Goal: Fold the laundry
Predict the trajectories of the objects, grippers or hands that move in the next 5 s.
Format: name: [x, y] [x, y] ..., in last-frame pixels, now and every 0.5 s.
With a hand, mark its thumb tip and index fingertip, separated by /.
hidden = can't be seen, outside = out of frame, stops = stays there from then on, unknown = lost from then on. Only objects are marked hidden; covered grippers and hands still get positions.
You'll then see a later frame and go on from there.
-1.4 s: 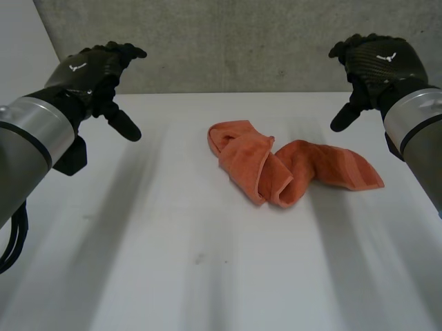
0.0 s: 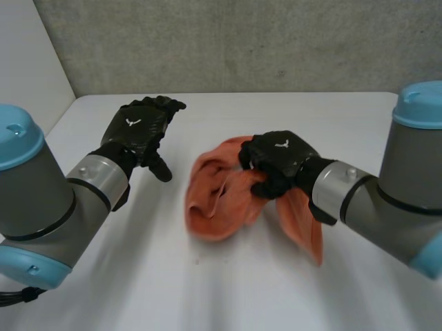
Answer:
orange towel: [247, 194] [244, 216] [242, 219] [246, 196] [251, 177] [251, 190] [247, 221] [247, 221] [247, 221] [247, 218] [247, 212]
left black-gloved robot hand: [168, 179]/[184, 106] [195, 243]/[222, 179] [180, 235]/[205, 181] [194, 209]/[219, 163] [189, 190]/[207, 146] [177, 203]/[192, 148] [201, 237]/[231, 182] [211, 255]/[254, 219] [203, 256]/[242, 224] [176, 229]/[206, 197] [154, 203]/[176, 171]
right black-gloved robot hand: [254, 190]/[244, 165] [262, 200]/[251, 176] [272, 208]/[262, 185] [274, 165]/[265, 143] [281, 141]/[273, 119] [299, 169]/[286, 134] [323, 218]/[303, 161] [340, 236]/[320, 175] [339, 241]/[318, 180] [336, 256]/[319, 192] [318, 227]/[313, 190]

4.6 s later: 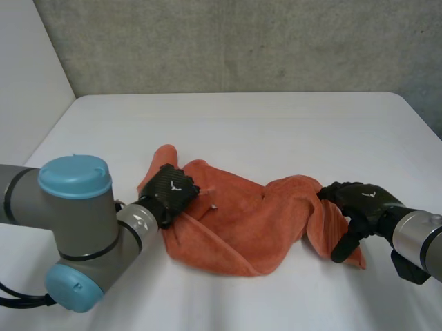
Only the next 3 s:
orange towel: [247, 217] [247, 210] [245, 124] [232, 125] [227, 169] [227, 177] [230, 177]
left black-gloved robot hand: [170, 222]/[198, 190] [150, 198]/[171, 167] [106, 97]/[114, 56] [95, 158]/[103, 116] [113, 220]/[129, 173] [111, 218]/[125, 180] [90, 197]/[101, 160]
right black-gloved robot hand: [335, 259]/[319, 195] [314, 219]/[311, 189] [339, 86]/[335, 61] [328, 141]/[323, 118] [317, 197]/[310, 177] [314, 205]/[308, 187] [341, 218]/[332, 175]

